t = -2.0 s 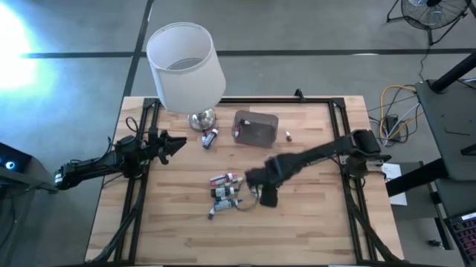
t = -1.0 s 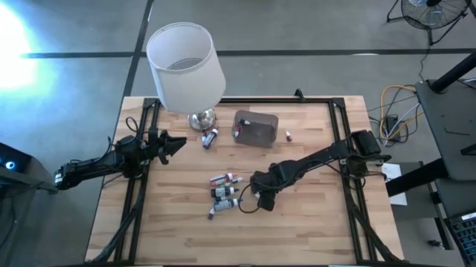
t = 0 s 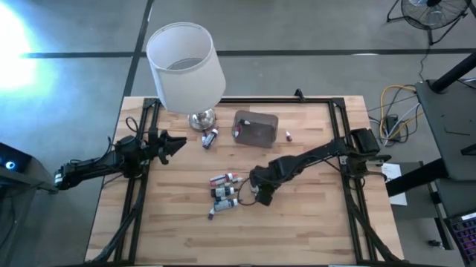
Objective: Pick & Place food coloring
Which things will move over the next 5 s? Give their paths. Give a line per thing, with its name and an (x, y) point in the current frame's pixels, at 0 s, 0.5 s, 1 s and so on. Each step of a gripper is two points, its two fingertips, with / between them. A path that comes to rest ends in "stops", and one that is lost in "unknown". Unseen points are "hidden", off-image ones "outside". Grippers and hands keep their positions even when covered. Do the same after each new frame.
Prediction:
robot's left gripper: (186, 140)/(186, 142) (186, 140)/(186, 142) (186, 140)/(186, 142) (186, 140)/(186, 142) (186, 140)/(186, 142) (186, 140)/(186, 142) (186, 140)/(186, 142) (180, 129)/(179, 128) (192, 158)/(192, 158) (209, 174)/(209, 176) (232, 167)/(233, 169)
robot's right gripper: (264, 188)/(265, 186) (249, 124)/(250, 123) (240, 123)/(242, 123) (239, 122)/(246, 116) (266, 180)/(269, 171) (262, 193)/(265, 186) (259, 194)/(261, 187) (257, 194)/(258, 186) (256, 185)/(259, 179) (274, 172)/(279, 167) (291, 164)/(296, 159)

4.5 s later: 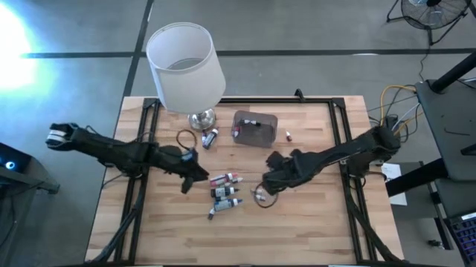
large pink food coloring bottle: (222, 179) (222, 179) (222, 179) (221, 179) (220, 178) (218, 178) (219, 175) (234, 155) (257, 119) (253, 122) (253, 128)
robot's left gripper: (209, 174)/(209, 176) (232, 167)/(233, 169) (235, 174)/(235, 178) (235, 168)/(237, 174) (227, 172)/(229, 178) (228, 170)/(229, 176) (228, 170)/(229, 174) (248, 150)/(249, 152) (259, 109)/(261, 110) (254, 113)/(256, 114) (253, 123)/(256, 124)
robot's right gripper: (274, 172)/(279, 167) (291, 164)/(296, 159) (295, 164)/(300, 160) (294, 164)/(299, 160) (294, 163)/(299, 160) (293, 162)/(298, 159) (293, 162)/(298, 159) (295, 148)/(300, 146) (304, 137)/(309, 136) stops

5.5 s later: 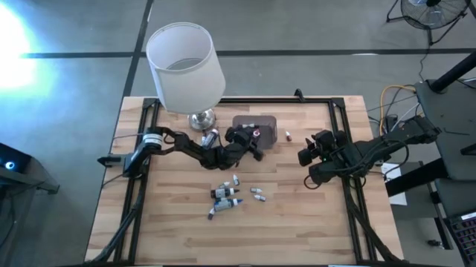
large purple food coloring bottle: (210, 139) (210, 139) (210, 139) (210, 139) hidden hidden hidden (219, 158) (221, 163) (218, 162) (217, 165)
robot's left gripper: (256, 132)/(259, 134) (252, 136)/(255, 138) (250, 134)/(254, 138) (246, 133)/(252, 137) (217, 138)/(222, 142) (208, 135)/(214, 138) (209, 138)/(215, 140) (215, 154)/(220, 156) (226, 150)/(231, 154) (230, 149)/(234, 153) (226, 153)/(230, 157)

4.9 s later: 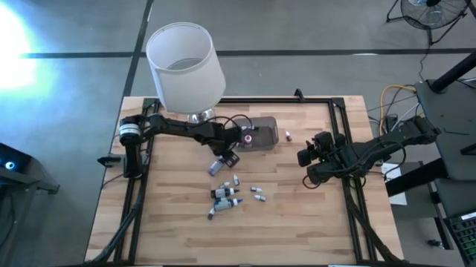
large purple food coloring bottle: (217, 165) (217, 165) (216, 165) (216, 165) (218, 162) (221, 157) (218, 153) (210, 152) (213, 155) (214, 158) (213, 162)
robot's left gripper: (225, 153)/(229, 157) (224, 153)/(228, 157) (222, 156)/(227, 160) (224, 157)/(228, 160) (225, 156)/(227, 158) (234, 140)/(236, 142) (218, 145)/(220, 146) (213, 146)/(216, 147) (216, 147)/(220, 149) (217, 151)/(220, 153) (216, 156)/(220, 158)
robot's right gripper: (307, 141)/(311, 139) (307, 141)/(312, 139) (308, 142)/(312, 140) (308, 142)/(312, 140) (308, 142)/(313, 140) (308, 139)/(313, 137) (308, 137)/(312, 135) (307, 137)/(311, 134) (307, 137)/(311, 135) (307, 138)/(311, 136) (293, 153)/(296, 150)

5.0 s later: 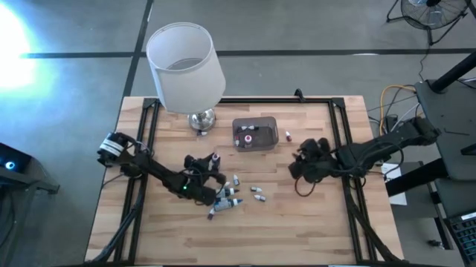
robot's left gripper: (216, 156)/(220, 158) (215, 161)/(218, 163) (211, 163)/(217, 168) (208, 161)/(215, 166) (207, 167)/(213, 173) (198, 172)/(204, 177) (194, 176)/(200, 182) stops
robot's right gripper: (293, 153)/(296, 150) (263, 164)/(267, 160) (231, 169)/(237, 158) (222, 163)/(228, 152) (221, 163)/(227, 151) (217, 170)/(222, 158) (209, 169)/(214, 158) (211, 164)/(214, 157) (210, 163)/(213, 156) (212, 160)/(214, 156) (244, 133)/(248, 129)

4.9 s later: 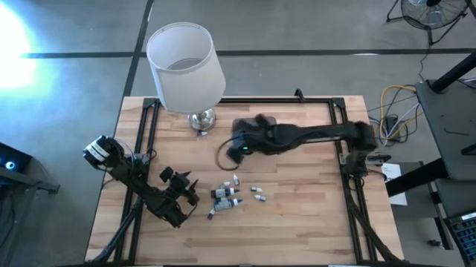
robot's left gripper: (193, 176)/(199, 181) (193, 175)/(198, 180) (192, 176)/(198, 181) (192, 176)/(198, 180) (200, 178)/(205, 185) (214, 188)/(216, 196) (215, 193)/(215, 201) (215, 192)/(215, 201) (216, 189)/(217, 198) stops
robot's right gripper: (235, 137)/(238, 133) (265, 121)/(269, 119) (267, 122)/(272, 120) (264, 121)/(273, 116) (270, 146)/(276, 136) (251, 191)/(252, 179) (231, 200)/(231, 189) (234, 197)/(233, 187) (234, 196)/(232, 186) stops

